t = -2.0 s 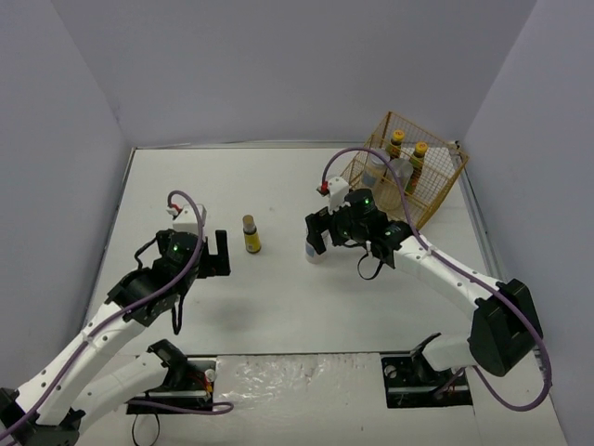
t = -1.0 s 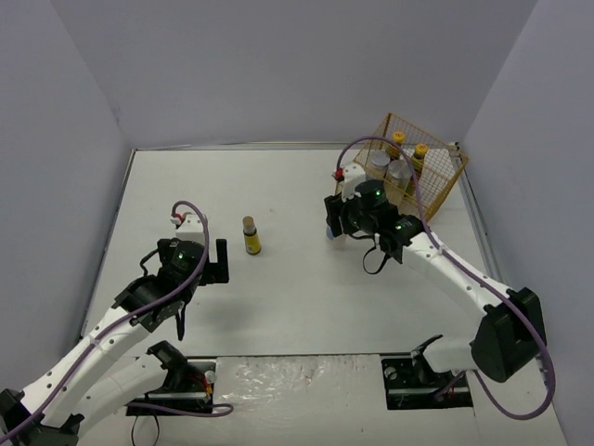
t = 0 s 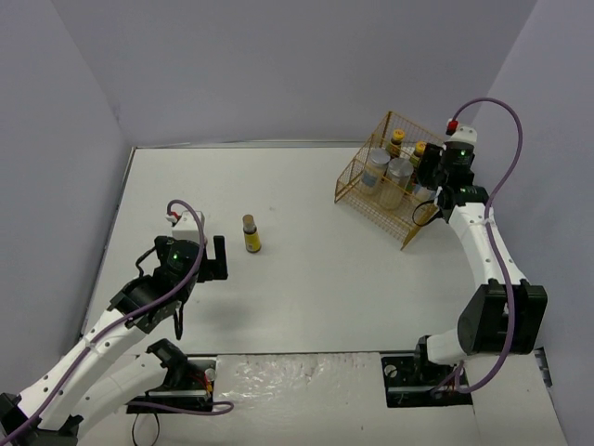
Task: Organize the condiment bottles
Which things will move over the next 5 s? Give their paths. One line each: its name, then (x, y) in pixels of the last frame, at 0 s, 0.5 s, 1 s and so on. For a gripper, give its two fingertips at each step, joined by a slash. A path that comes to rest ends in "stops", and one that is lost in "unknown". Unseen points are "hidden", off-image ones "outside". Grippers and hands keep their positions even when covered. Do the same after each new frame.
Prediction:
silver-lidded spice jar with blue label: (429, 181) (413, 194) hidden (412, 195) (412, 195) (412, 195) (412, 195) (412, 195) (412, 195) (412, 195) hidden
small yellow-label bottle with tan cap: (251, 234) (251, 234) (251, 234) (251, 234) (251, 234) (262, 233) (313, 178) (356, 184) (367, 189) stops
robot's left gripper: (187, 257)/(223, 257) (187, 257)/(223, 257) (188, 257)/(223, 257) (183, 259)/(219, 258) (175, 262)/(211, 260) (176, 262)/(212, 260) (177, 261)/(213, 259) (180, 262)/(215, 259) (181, 262)/(216, 257) (176, 260)/(210, 251) (179, 244)/(211, 233)
robot's right gripper: (424, 173)/(442, 178) (409, 180)/(431, 184) (386, 164)/(418, 163) (268, 215)/(290, 195) (237, 236)/(252, 218) (244, 225)/(249, 220) (311, 164)/(318, 161) (367, 162)/(375, 161) (360, 178)/(367, 177) (353, 176)/(373, 175) (365, 160)/(396, 160)

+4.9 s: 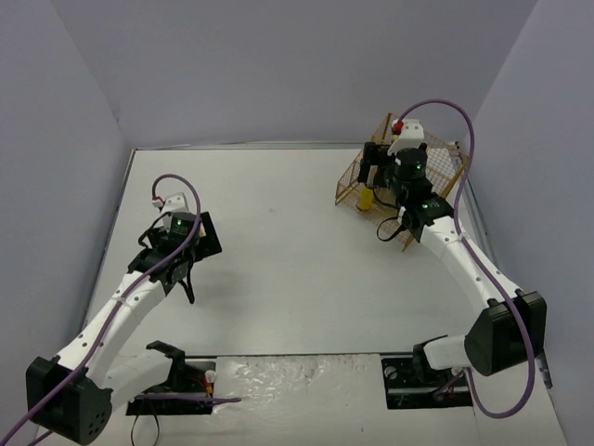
small yellow-label bottle with tan cap: (194, 230) (194, 230) (230, 226) (296, 236) (306, 238) (308, 239) (308, 239) (316, 238) (357, 209) (397, 192) (397, 203)
robot's left gripper: (179, 250)/(211, 240) (180, 228)/(204, 219) (205, 215)/(212, 214) (299, 225)/(306, 226) (299, 224)/(324, 232) (248, 196)/(279, 198) (181, 246)/(215, 244) (177, 255)/(211, 253) stops
robot's right gripper: (362, 162)/(392, 162) (372, 173)/(405, 172) (368, 187)/(401, 185) (364, 197)/(396, 193) (362, 204)/(394, 197) (330, 222)/(358, 207) (299, 234)/(321, 219) (300, 233)/(308, 227) (343, 206)/(350, 204) (403, 177)/(412, 177) (393, 197)/(400, 197)

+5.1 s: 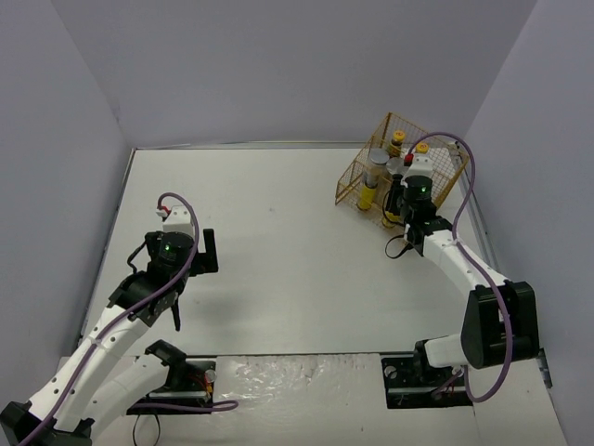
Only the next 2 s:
robot's left gripper: (176, 253)/(211, 251) (176, 253)/(211, 251) (170, 248)/(206, 246) (157, 252)/(194, 247) (150, 257)/(188, 250)
robot's right gripper: (392, 195)/(399, 196) (389, 187)/(414, 190) (427, 185)/(468, 191) (443, 237)/(484, 246) (442, 243)/(481, 253)

